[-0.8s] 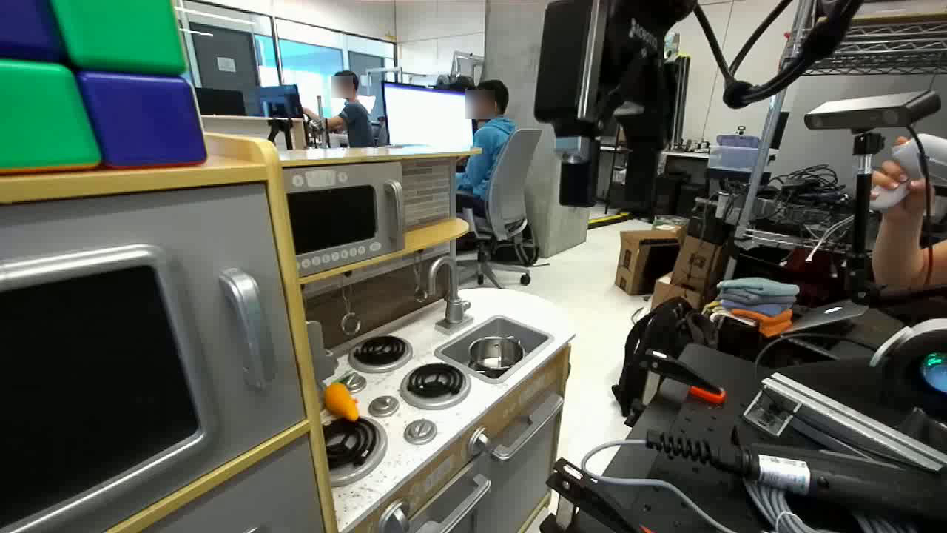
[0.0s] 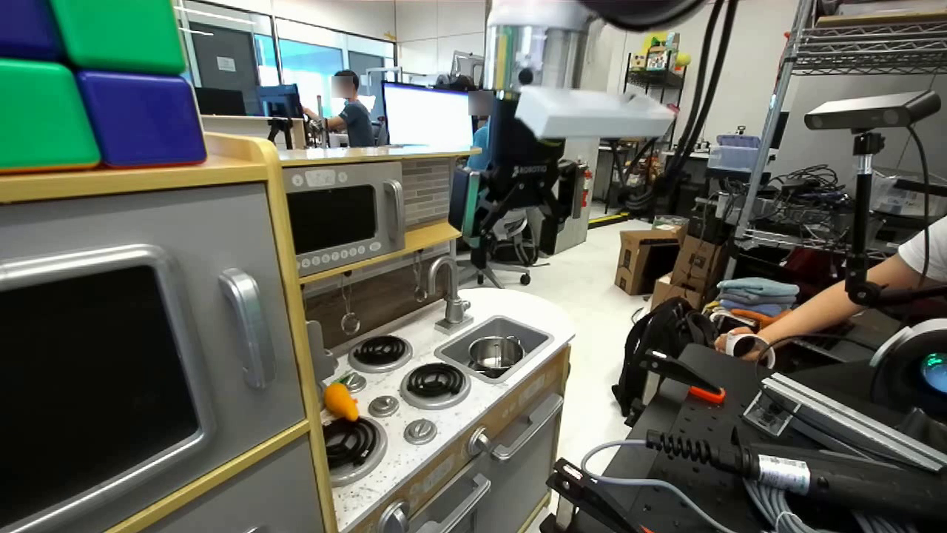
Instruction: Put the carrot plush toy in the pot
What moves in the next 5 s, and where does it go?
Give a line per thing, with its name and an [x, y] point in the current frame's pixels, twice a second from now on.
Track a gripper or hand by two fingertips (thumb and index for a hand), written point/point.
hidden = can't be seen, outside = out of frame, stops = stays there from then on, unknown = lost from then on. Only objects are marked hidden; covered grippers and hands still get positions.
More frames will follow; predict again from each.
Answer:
operator's hand: [743, 332]/[721, 343] [793, 274]/[769, 292] [832, 230]/[807, 253] [806, 277]/[780, 296] [780, 325]/[754, 338] [781, 281]/[758, 296] [791, 245]/[771, 263] [800, 252]/[779, 272] [811, 266]/[788, 288] [822, 279]/[797, 304] [826, 271]/[799, 296]
gripper: [543, 251]/[481, 265] [487, 271]/[432, 282] [471, 282]/[416, 294] [447, 309]/[392, 317] [399, 347]/[345, 360] [381, 348]/[330, 361] [383, 350]/[332, 364] [402, 354]/[353, 371] [388, 368]/[339, 383] [375, 392]/[328, 411] [347, 401]/[321, 412]

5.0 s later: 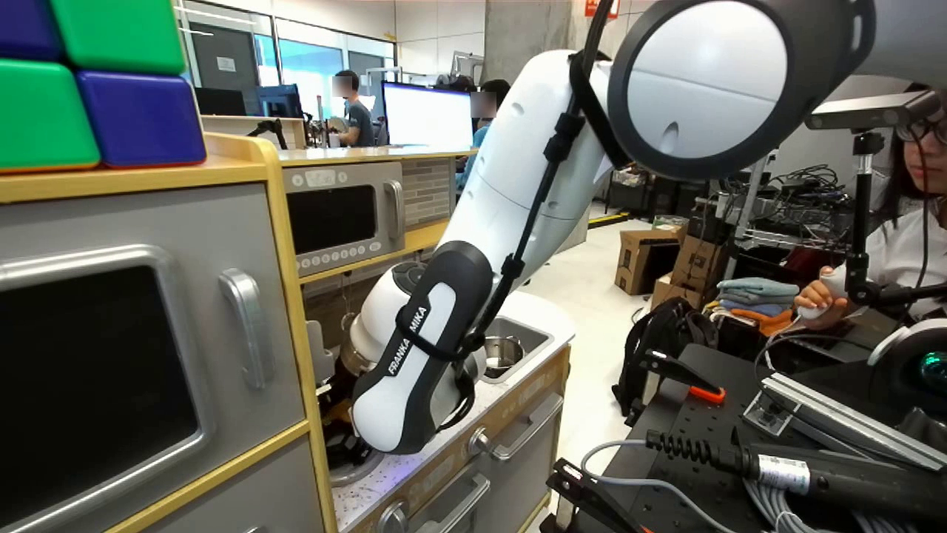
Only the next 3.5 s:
operator's hand: [826, 271]/[799, 296] [857, 238]/[833, 261] [879, 240]/[860, 262] [872, 235]/[849, 255] [866, 230]/[839, 247] [878, 203]/[852, 224] [890, 177]/[864, 200] [901, 152]/[876, 178]
gripper: [347, 401]/[321, 412] [368, 387]/[361, 389] [425, 350]/[420, 350] [477, 342]/[473, 341] [492, 339]/[487, 338] [492, 337]/[488, 335] [500, 338]/[488, 333] [500, 323]/[468, 308]

